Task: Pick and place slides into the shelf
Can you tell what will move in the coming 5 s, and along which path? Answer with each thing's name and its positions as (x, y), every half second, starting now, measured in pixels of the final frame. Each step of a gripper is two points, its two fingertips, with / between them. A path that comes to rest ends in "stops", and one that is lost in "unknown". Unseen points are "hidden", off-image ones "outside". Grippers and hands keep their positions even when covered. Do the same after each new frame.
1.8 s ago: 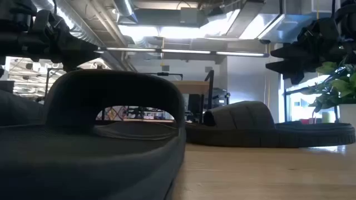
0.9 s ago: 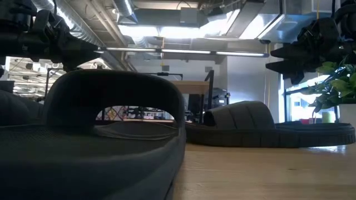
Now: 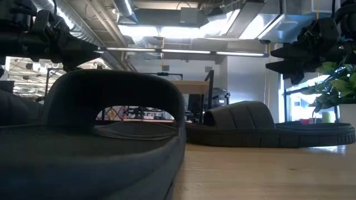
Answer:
black slide sandal: (235, 123) (235, 123) (235, 123) (235, 123) (235, 123) (235, 123) (235, 123) (235, 123) (231, 123) (224, 121) (222, 108)
black slide sandal: (260, 128) (260, 128) (260, 128) (260, 128) (260, 128) (260, 128) (260, 128) (260, 128) (257, 128) (253, 128) (251, 128)
robot's right gripper: (271, 55)/(266, 66) (271, 55)/(266, 66) (271, 58)/(266, 63) (270, 56)/(266, 66) (270, 29)/(266, 42) (257, 16)/(253, 21) (238, 47)/(226, 44) (245, 108)/(227, 102) (230, 120)/(214, 112) (214, 115)/(207, 111) (207, 105)/(207, 105)

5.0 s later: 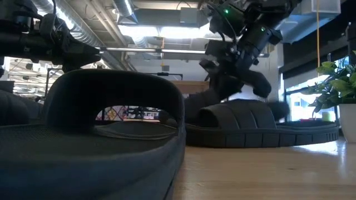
black slide sandal: (222, 108) (202, 44) (192, 46) (183, 52) (190, 66) (193, 68) (194, 68) (194, 69) (194, 69) (194, 70) (192, 73)
robot's right gripper: (207, 105)/(207, 105) (191, 45)/(191, 45) (185, 11)/(185, 11) (187, 53)/(187, 53) (195, 67)/(195, 67) (197, 68)/(197, 68) (197, 70)/(197, 70) (197, 71)/(198, 71) (196, 72)/(197, 71) stops

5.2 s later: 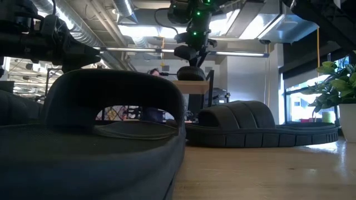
black slide sandal: (251, 128) (251, 128) (251, 128) (251, 128) (251, 128) (251, 128) (251, 128) (251, 128) (238, 128) (231, 127) (226, 122)
robot's right gripper: (193, 72)/(197, 70) (192, 72)/(195, 71) (187, 57)/(191, 56) (186, 35)/(185, 37) (227, 35)/(221, 39) (239, 65)/(233, 66) (264, 97)/(252, 93) (244, 107)/(234, 101) (229, 112)/(219, 105) (218, 114)/(209, 107) (211, 110)/(211, 110)

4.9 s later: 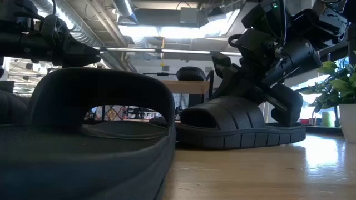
black slide sandal: (228, 126) (217, 109) (189, 42) (167, 13) (153, 41) (154, 48) (158, 51) (160, 52) (158, 54) (157, 60) (160, 64)
robot's left gripper: (100, 59)/(99, 54) (100, 59)/(99, 54) (100, 59)/(99, 54) (100, 61)/(100, 56) (100, 61)/(100, 56) (100, 41)/(101, 37) (121, 46)/(123, 45) (137, 56)/(138, 56) (143, 61)/(143, 61) (145, 70)/(145, 70) (139, 74)/(140, 74)
robot's right gripper: (212, 112)/(210, 110) (199, 99)/(199, 99) (174, 18)/(174, 18) (178, 4)/(178, 4) (159, 44)/(159, 44) (166, 47)/(166, 47) (170, 52)/(170, 52) (171, 53)/(171, 53) (169, 55)/(169, 55) (170, 63)/(170, 63) (173, 64)/(173, 64)

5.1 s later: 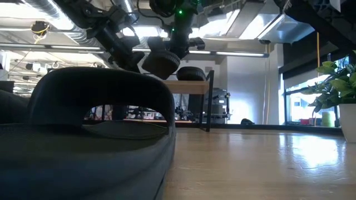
black slide sandal: (161, 64) (159, 70) (160, 72) stops
robot's left gripper: (139, 74)/(140, 74) (140, 74)/(140, 74) (140, 74)/(140, 74) (138, 75)/(138, 75) (136, 77)/(137, 77) (135, 69)/(135, 69) (137, 78)/(137, 78) (145, 78)/(145, 78) (146, 79)/(146, 79) (142, 81)/(142, 81) (141, 50)/(141, 50)
robot's right gripper: (173, 66)/(173, 66) (174, 75)/(175, 75) (168, 76)/(174, 75) (166, 73)/(173, 73) (161, 50)/(168, 50) (163, 26)/(166, 29) (196, 19)/(194, 25) outside outside outside outside

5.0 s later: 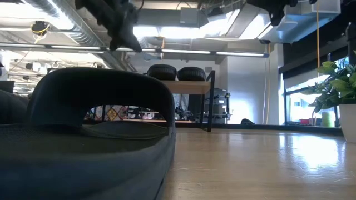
robot's left gripper: (141, 50)/(141, 50) (156, 44)/(156, 44) (161, 60)/(161, 60) (159, 66)/(160, 66) (158, 68)/(158, 68) (158, 68)/(158, 68) (158, 68)/(158, 68) (158, 51)/(159, 51) outside outside outside
robot's right gripper: outside outside/(246, 0) outside/(247, 1) outside/(247, 4) outside/(247, 4) outside/(247, 4) outside/(248, 7) outside/(248, 7) (247, 3)/(245, 11) (245, 9)/(243, 16) (243, 13)/(242, 20)

